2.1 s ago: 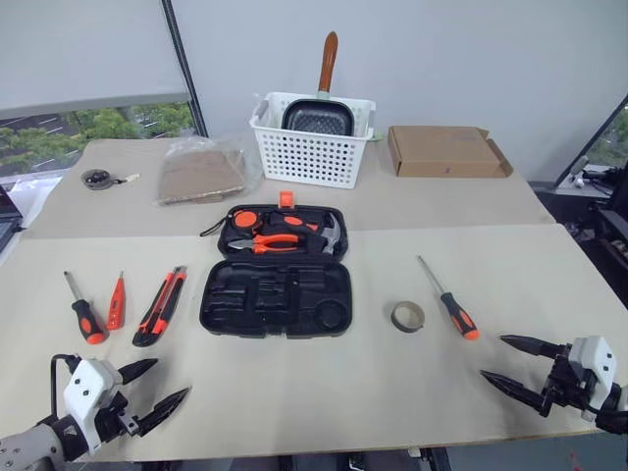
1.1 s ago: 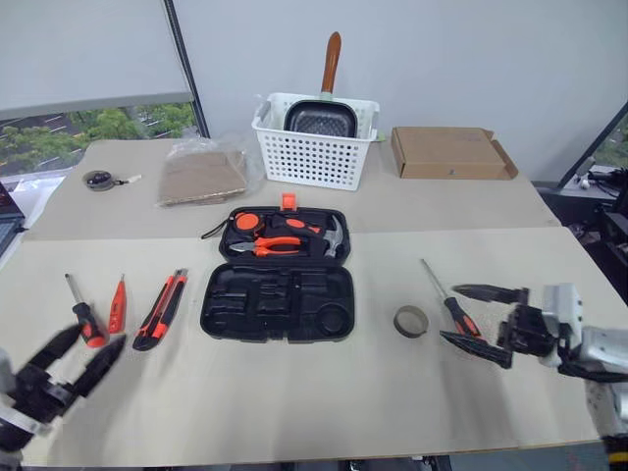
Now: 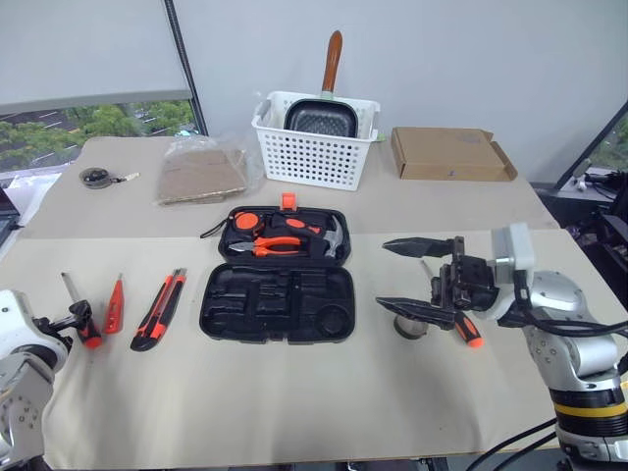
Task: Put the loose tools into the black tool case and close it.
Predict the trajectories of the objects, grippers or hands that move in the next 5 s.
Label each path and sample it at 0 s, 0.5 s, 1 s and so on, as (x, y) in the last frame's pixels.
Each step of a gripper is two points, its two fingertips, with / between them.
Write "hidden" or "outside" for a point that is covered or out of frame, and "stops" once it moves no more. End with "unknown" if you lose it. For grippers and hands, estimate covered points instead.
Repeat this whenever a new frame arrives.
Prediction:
black and orange screwdriver: (81, 315) (82, 276) (84, 227) (160, 220) (227, 249) (269, 267) (267, 274) stops
left gripper: (54, 319)/(87, 308) (73, 273)/(94, 270) (76, 220)/(97, 221) (153, 212)/(168, 219) (219, 242)/(224, 253) (262, 254)/(261, 272) (273, 226)/(277, 264) (281, 235)/(284, 258) (277, 270)/(275, 284) (290, 259)/(284, 294) (287, 260)/(285, 309)
right gripper: (382, 245)/(375, 299) (381, 241)/(373, 295) (379, 236)/(372, 290) (383, 239)/(374, 292) (394, 252)/(381, 302) (401, 258)/(386, 306) (402, 261)/(386, 308) (402, 260)/(387, 309) (410, 265)/(392, 311) (447, 285)/(421, 316) (468, 301)/(443, 318)

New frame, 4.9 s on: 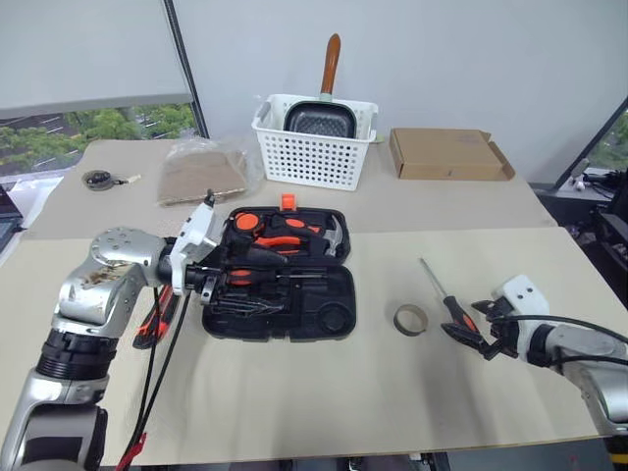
black and orange screwdriver: (454, 306) (447, 277) (324, 264) (298, 281) (296, 287) stops
red voltage tester pen: hidden hidden hidden hidden hidden hidden hidden hidden (106, 306) (116, 301) (171, 274)
left gripper: (289, 260)/(286, 308) (280, 262)/(282, 311) (214, 280)/(232, 324) (186, 286)/(209, 329) (185, 281)/(210, 323) (187, 283)/(212, 324) (179, 281)/(206, 319) (143, 281)/(181, 307) (65, 305)/(116, 304) (90, 315)/(131, 311) (150, 283)/(170, 289)
right gripper: (471, 305)/(441, 325) (458, 284)/(450, 292) (324, 260)/(322, 273) (304, 274)/(303, 287) (293, 240)/(281, 274) (282, 273)/(282, 281) (286, 276)/(287, 284) (282, 268)/(282, 283) (271, 235)/(268, 280) (287, 233)/(283, 280) (324, 238)/(318, 282)

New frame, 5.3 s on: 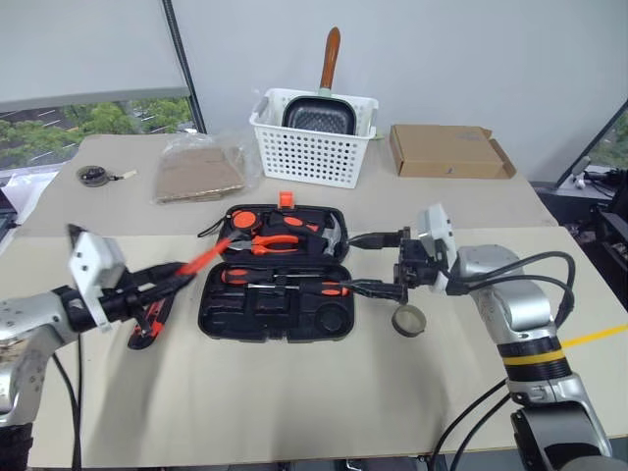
red voltage tester pen: (204, 258) (236, 278) (241, 287) (245, 294) stops
orange and black utility knife: (156, 309) (155, 309) (154, 309) (154, 309) (154, 309) (155, 309) (155, 309) (155, 310) (157, 308) (155, 292) (194, 274)
left gripper: (186, 264)/(194, 276) (218, 277)/(221, 293) (228, 282)/(228, 298) (235, 283)/(234, 305) (249, 237)/(239, 268) (259, 276)/(253, 287) (258, 281)/(257, 296) (200, 272)/(214, 284) (147, 294)/(180, 298) (139, 300)/(171, 303) (184, 275)/(199, 290)
right gripper: (346, 241)/(339, 284) (348, 244)/(340, 286) (347, 243)/(338, 286) (346, 243)/(336, 287) (344, 243)/(334, 287) (341, 245)/(332, 287) (341, 245)/(331, 287) (340, 244)/(330, 287) (334, 248)/(329, 292) (331, 250)/(328, 295) (340, 251)/(337, 296)

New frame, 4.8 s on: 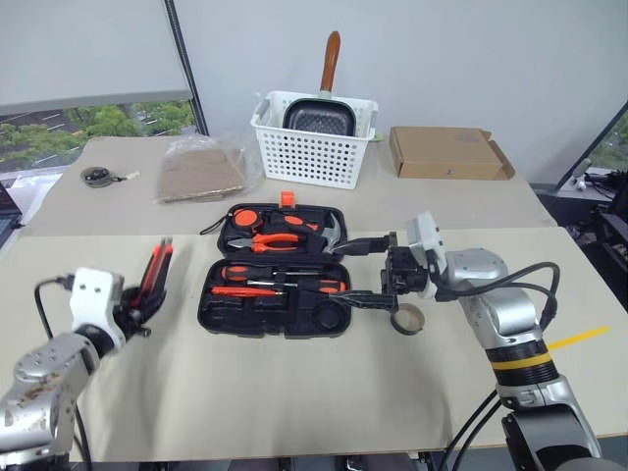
orange and black utility knife: (150, 279) (259, 268) (254, 310) (252, 314) (255, 316) stops
roll of tape: (407, 320) (407, 320) (407, 320) (407, 320) (407, 320) (407, 320) (407, 320) (408, 318) (410, 320) (394, 313) (365, 301)
left gripper: (140, 287)/(165, 291) (249, 258)/(250, 287) (245, 297)/(240, 326) (243, 298)/(234, 330) (250, 291)/(241, 326) (271, 280)/(264, 306) (280, 308)/(277, 315) (281, 303)/(278, 317) (282, 284)/(278, 330) (277, 284)/(275, 335) (261, 281)/(268, 332)
right gripper: (331, 250)/(328, 295) (353, 252)/(350, 297) (365, 255)/(358, 302) (365, 253)/(357, 301) (363, 253)/(356, 300) (362, 256)/(355, 303) (361, 261)/(355, 308) (365, 266)/(360, 312) (390, 299)/(387, 342) (380, 308)/(377, 340) (355, 302)/(352, 320)

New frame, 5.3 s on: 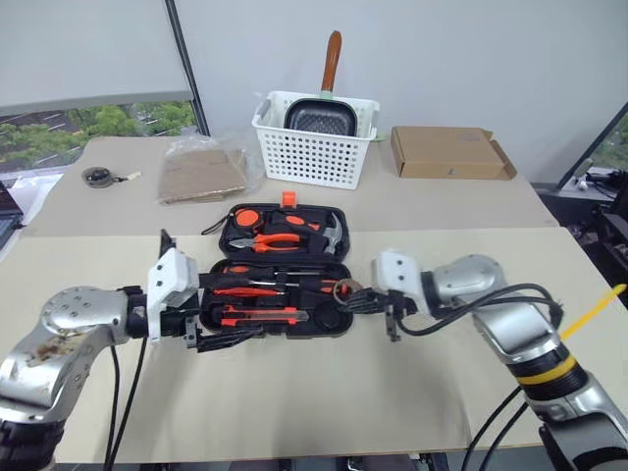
black tool case: (278, 271) (276, 271) (276, 271) (274, 271) (271, 272) (268, 273) (270, 272) (273, 273) (285, 273) (297, 273) (310, 289)
black and orange screwdriver: (267, 273) (265, 273) (265, 273) (262, 274) (259, 275) (256, 276) (257, 281) (258, 283) (270, 285) (283, 277) hidden
black and orange screwdriver: (303, 286) (302, 285) (301, 285) (299, 285) (296, 286) (293, 287) (296, 288) (298, 290) (310, 289) (321, 286) hidden
red voltage tester pen: (248, 291) (247, 291) (246, 291) (244, 293) (240, 294) (237, 295) (240, 302) (243, 306) (256, 308) (268, 298) hidden
orange and black utility knife: (259, 316) (257, 315) (257, 315) (255, 316) (252, 318) (249, 319) (255, 325) (259, 328) (275, 330) (283, 320) hidden
roll of tape: (348, 293) (333, 309) (330, 314) (327, 315) (325, 315) (322, 316) (328, 315) (332, 316) (347, 314) (354, 313) hidden
left gripper: (251, 280)/(264, 330) (239, 281)/(256, 327) (240, 281)/(257, 327) (232, 269)/(244, 304) (222, 255)/(229, 276) (212, 241)/(213, 248) (211, 239)/(213, 246) (208, 235)/(210, 242) (210, 236)/(214, 243) (218, 241)/(223, 248) (180, 259)/(206, 278)
right gripper: (339, 299)/(337, 308) (326, 314)/(323, 326) (318, 310)/(323, 342) (321, 287)/(326, 316) (326, 261)/(328, 279) (331, 235)/(331, 242) (330, 234)/(330, 240) (330, 232)/(330, 239) (341, 231)/(341, 237) (367, 240)/(365, 247) (403, 294)/(402, 311)

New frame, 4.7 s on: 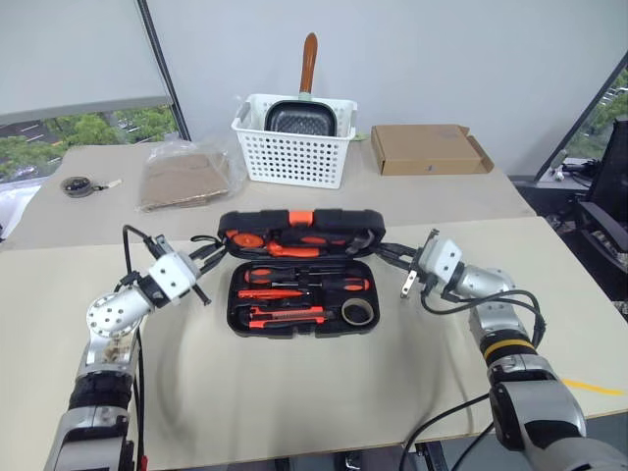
black tool case: (302, 273) (316, 299) (298, 270) (293, 259) (296, 257) stops
left gripper: (221, 243)/(227, 250) (152, 269)/(192, 296) (266, 209)/(296, 242) (283, 216)/(304, 250) (290, 220)/(309, 253) (292, 220)/(311, 253) (293, 220)/(312, 253) stops
right gripper: (378, 244)/(374, 251) (420, 328)/(421, 350) (346, 291)/(341, 311) (341, 279)/(329, 293) (309, 296)/(303, 299) (313, 287)/(309, 291) (315, 286)/(311, 290) (316, 280)/(311, 285) (314, 278)/(310, 283) (320, 278)/(316, 282) (331, 284)/(326, 288)

